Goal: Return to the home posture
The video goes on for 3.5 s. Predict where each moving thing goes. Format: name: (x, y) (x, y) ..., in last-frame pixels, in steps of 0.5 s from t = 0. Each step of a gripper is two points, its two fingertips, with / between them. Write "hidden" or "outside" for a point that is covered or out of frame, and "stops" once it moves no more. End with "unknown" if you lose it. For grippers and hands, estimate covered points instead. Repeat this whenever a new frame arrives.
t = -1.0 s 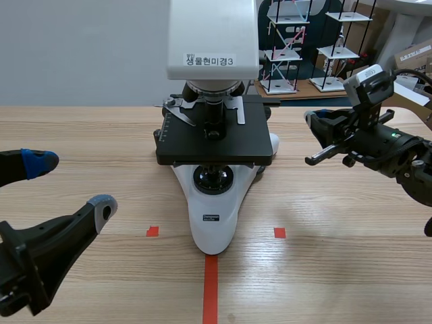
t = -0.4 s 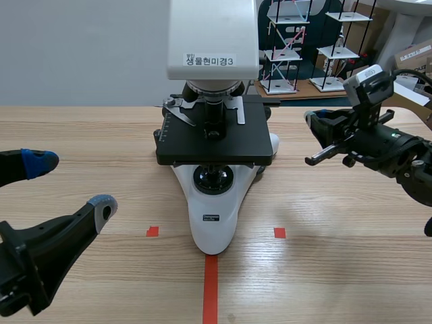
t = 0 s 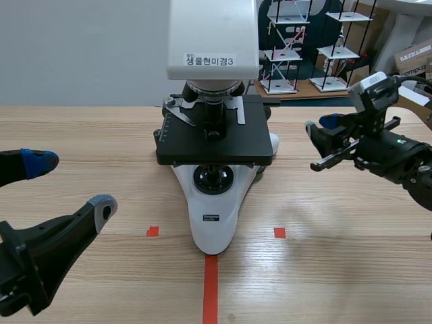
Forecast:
robot's right gripper: (316, 126)/(331, 120) (345, 159)/(386, 141) (362, 169)/(419, 134) (356, 187)/(416, 144) (356, 186)/(416, 143) stops

